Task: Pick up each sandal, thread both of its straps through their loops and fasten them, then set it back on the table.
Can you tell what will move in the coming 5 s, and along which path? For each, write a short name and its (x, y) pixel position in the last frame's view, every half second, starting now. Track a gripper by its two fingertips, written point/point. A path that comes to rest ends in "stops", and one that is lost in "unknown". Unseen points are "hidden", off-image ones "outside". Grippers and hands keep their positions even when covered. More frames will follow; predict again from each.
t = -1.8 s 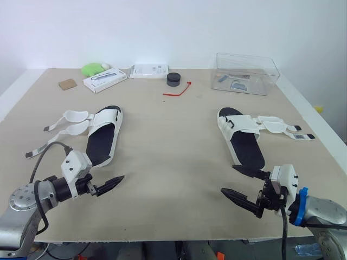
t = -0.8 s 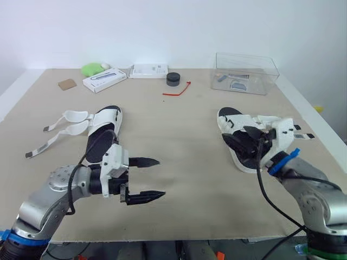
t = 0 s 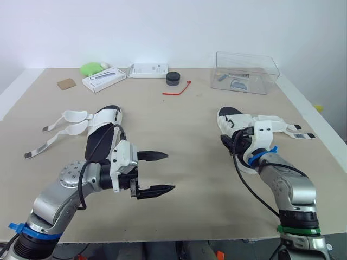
white sandal with black insole: (245, 136) (245, 135) (220, 150) (195, 165) (189, 170) stops
left gripper: (169, 156)/(176, 186) (158, 146)/(168, 172) (152, 151)/(160, 179) (146, 156)/(151, 185) (146, 160)/(150, 189) (147, 158)/(151, 187) (152, 158)/(155, 173) (154, 163)/(156, 170) (156, 167)/(157, 169) (159, 167)/(160, 169) (159, 168)/(160, 171)
right gripper: (236, 132)/(221, 135) (231, 130)/(226, 133) (214, 151)/(210, 158) (197, 172)/(195, 184) (195, 174)/(194, 193) (205, 166)/(205, 183) (206, 143)/(203, 154) (200, 135)/(197, 139) (196, 136)/(191, 132) (194, 136)/(189, 129) (192, 128)/(190, 124)

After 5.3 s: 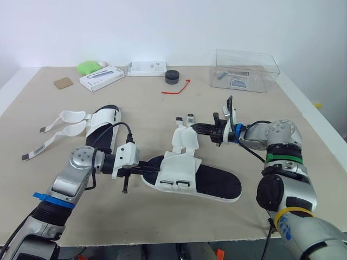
right gripper: (191, 127)/(190, 126) (193, 119)/(193, 120) (188, 134)/(190, 132) (188, 144)/(190, 141) (189, 139)/(187, 141) (190, 131)/(184, 141) (189, 136)/(183, 139) (194, 133)/(189, 131) (199, 128)/(197, 126) (193, 126)/(190, 122) (187, 124)/(184, 119)

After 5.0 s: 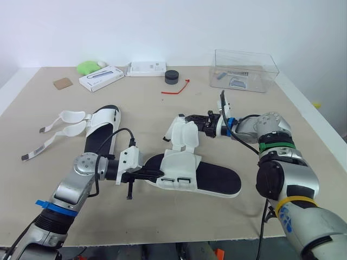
white sandal with black insole: (190, 168) (191, 168) (192, 168) (194, 167) (195, 166) (195, 167) (195, 167) (194, 165) (194, 164) (196, 165) (191, 160)
left gripper: (164, 173)/(164, 175) (164, 173)/(163, 175) (164, 173)/(163, 175) (165, 172)/(164, 175) (166, 170)/(165, 172) (168, 168)/(167, 170) (167, 166)/(167, 168) (166, 155)/(166, 158) (164, 145)/(164, 147) (164, 150)/(163, 152) (164, 162)/(164, 165)
right gripper: (187, 124)/(184, 119) (189, 120)/(187, 119) (193, 116)/(192, 116) (192, 123)/(193, 122) (186, 146)/(190, 142) (188, 159)/(188, 155) (194, 153)/(193, 153) (202, 148)/(198, 158) (209, 144)/(204, 162) (205, 186)/(202, 205) (214, 183)/(212, 200)

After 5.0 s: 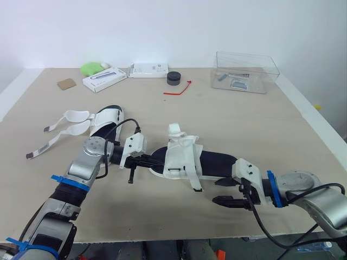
right gripper: (214, 183)/(212, 200) (205, 178)/(204, 194) (198, 178)/(194, 192) (189, 179)/(188, 181) (188, 141)/(186, 140) (189, 147)/(187, 147) (186, 149)/(184, 149) (186, 152)/(184, 151) (186, 152)/(185, 152) stops

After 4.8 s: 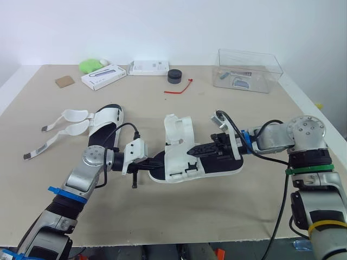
right gripper: (188, 153)/(187, 153) (187, 153)/(185, 153) (186, 154)/(184, 154) (185, 153)/(183, 153) (186, 154)/(184, 154) (185, 154)/(183, 154) (185, 155)/(183, 155) (186, 157)/(184, 157) (186, 159)/(183, 160) (180, 159)/(178, 159) (171, 155)/(169, 155)

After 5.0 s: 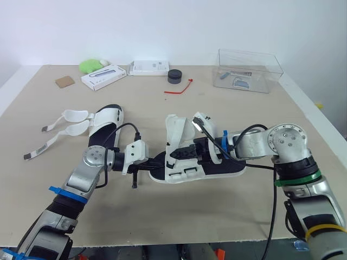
right gripper: (171, 155)/(169, 155) (169, 153)/(166, 153) (178, 147)/(177, 147) (182, 155)/(181, 154) (187, 152)/(185, 152) (187, 151)/(185, 151) (187, 152)/(185, 151) (188, 153)/(186, 152) (188, 153)/(187, 153) (191, 156)/(189, 155) (191, 158)/(189, 157)

